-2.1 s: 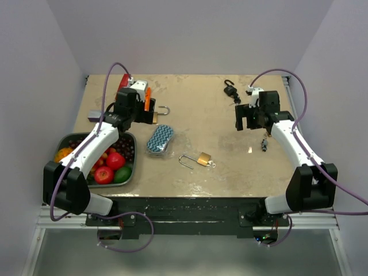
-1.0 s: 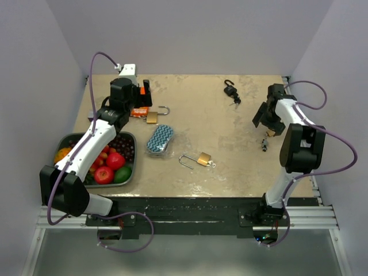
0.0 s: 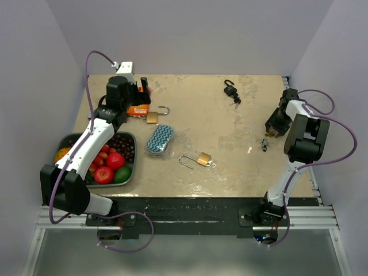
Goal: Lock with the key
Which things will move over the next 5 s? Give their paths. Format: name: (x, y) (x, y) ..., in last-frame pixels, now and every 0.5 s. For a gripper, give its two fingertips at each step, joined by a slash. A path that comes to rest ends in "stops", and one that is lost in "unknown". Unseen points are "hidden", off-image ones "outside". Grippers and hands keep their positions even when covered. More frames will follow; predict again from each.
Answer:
small brass padlock: (271, 133) (271, 133) (246, 116) (223, 124) (202, 132) (193, 137) (194, 137) (193, 136) (188, 127) (188, 119) (189, 116)
key with dark charm: (265, 144) (265, 144) (242, 121) (225, 131) (211, 143) (205, 148) (205, 148) (202, 145) (197, 135) (198, 126) (199, 123)
robot's left gripper: (129, 93)/(149, 92) (129, 94)/(149, 94) (150, 95)/(161, 103) (170, 107)/(172, 123) (186, 122)/(185, 136) (190, 130)/(188, 137) (191, 132)/(189, 138) (190, 136)/(190, 136) (181, 126)/(181, 126) (182, 118)/(182, 119) (183, 115)/(183, 116)
robot's right gripper: (268, 131)/(277, 136) (271, 134)/(272, 135) (243, 114)/(247, 115) (209, 124)/(211, 121) (198, 138)/(198, 135) (197, 140)/(197, 136) (197, 140)/(197, 137) (196, 141)/(197, 132) (201, 126)/(207, 110) (201, 132)/(204, 112) (198, 127)/(199, 111)

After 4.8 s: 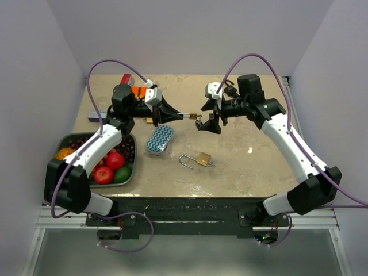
key with dark charm: (199, 122) (200, 124) (200, 126) (202, 126) (203, 127) (204, 127) (205, 128) (204, 131) (200, 131) (195, 130) (195, 130)
robot's left gripper: (183, 116)/(183, 116) (184, 117)/(184, 118) (184, 117)/(184, 118) (186, 118)/(186, 118) (189, 118)/(189, 118) (191, 118)/(191, 118) (191, 119)/(191, 119) (191, 123)/(191, 123) (188, 120)/(188, 121) (181, 121)/(181, 121) (181, 119)/(181, 120)
robot's right gripper: (199, 128)/(201, 110) (195, 123)/(196, 110) (193, 121)/(193, 116) (193, 119)/(193, 118) (194, 120)/(194, 118) (195, 119)/(196, 117) (195, 121)/(195, 119) (193, 126)/(193, 124) (192, 124)/(192, 121) (196, 125)/(197, 114) (195, 124)/(195, 119)

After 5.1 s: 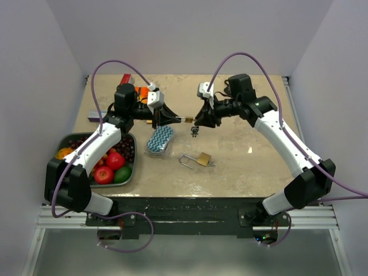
small brass padlock: (185, 120) (185, 119) (181, 119) (180, 119) (179, 119) (181, 120) (193, 123) (198, 122) (199, 122) hidden hidden
key with dark charm: (195, 129) (196, 125) (206, 122) (228, 124) (253, 129) (273, 133) (274, 134) hidden (274, 135) stops
robot's left gripper: (181, 119)/(181, 120) (181, 119)/(181, 119) (178, 119)/(178, 120) (176, 118)/(176, 119) (175, 120)/(175, 120) (175, 120)/(175, 121) (188, 124)/(189, 124) (195, 123)/(195, 123) stops
robot's right gripper: (195, 123)/(195, 119) (195, 120)/(195, 120) (205, 117)/(205, 117) (259, 111)/(259, 111) (275, 131)/(275, 131) (277, 128)/(280, 127) (262, 117)/(275, 109) (212, 129)/(217, 113) (198, 130)/(201, 116) (198, 131)/(200, 118) (199, 126)/(200, 120)

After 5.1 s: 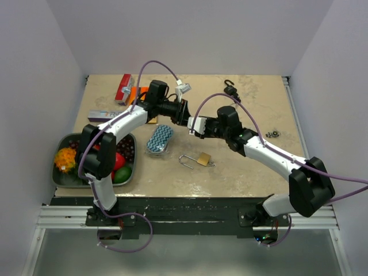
robot's left gripper: (195, 124)/(197, 126) (161, 96)/(174, 103) (152, 90)/(168, 99) (153, 91)/(168, 100) (153, 92)/(169, 101) (154, 93)/(170, 102) (165, 103)/(174, 118) (172, 122)/(179, 138) (161, 112)/(171, 128) (161, 113)/(171, 128) (156, 112)/(168, 125)
robot's right gripper: (199, 127)/(200, 121) (230, 119)/(234, 115) (253, 134)/(259, 134) (259, 134)/(264, 134) (265, 133)/(270, 132) (262, 134)/(272, 134) (252, 128)/(266, 126) (211, 147)/(222, 134) (202, 162)/(210, 148) (202, 166)/(209, 152) (200, 163)/(204, 156)

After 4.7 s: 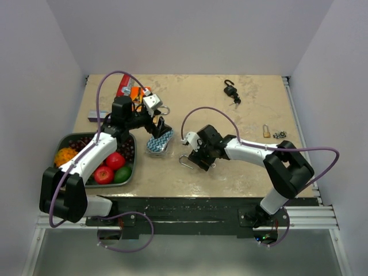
large long-shackle brass padlock: (195, 160) (194, 161) (193, 157) (190, 156) (188, 156) (188, 153) (188, 147) (190, 142) (191, 138) stops
robot's left gripper: (160, 113)/(171, 128) (155, 112)/(166, 125) (159, 119)/(167, 134) (174, 135)/(174, 153) (182, 147)/(181, 158) (183, 155)/(183, 155) (182, 145)/(182, 146) (184, 141)/(184, 141) (185, 137)/(185, 138) (186, 137)/(185, 138) (185, 134)/(185, 142)
robot's right gripper: (201, 167)/(207, 154) (200, 164)/(205, 156) (203, 160)/(208, 152) (198, 159)/(200, 149) (197, 159)/(199, 149) (196, 160)/(200, 146) (201, 149)/(207, 130) (203, 154)/(205, 133) (199, 151)/(199, 137) (197, 145)/(197, 140) (197, 145)/(197, 142)

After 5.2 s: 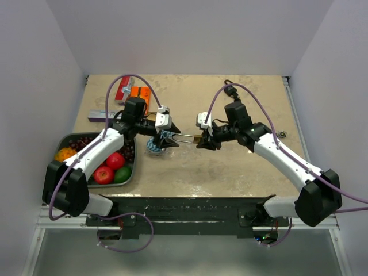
robot's left gripper: (181, 132)/(179, 145) (179, 136)/(178, 145) (181, 137)/(180, 142) (182, 139)/(182, 140) (185, 140)/(185, 141) (187, 141)/(187, 142) (189, 142)/(189, 143) (189, 143)/(189, 144) (183, 139)/(183, 140) stops
robot's right gripper: (197, 146)/(197, 142) (197, 145)/(197, 142) (196, 146)/(197, 143) (196, 146)/(196, 143) (195, 147)/(195, 144) (195, 148)/(196, 144) (196, 149)/(196, 145) (194, 147)/(194, 137) (209, 144)/(210, 130) (208, 141)/(208, 134) (206, 140)/(206, 138)

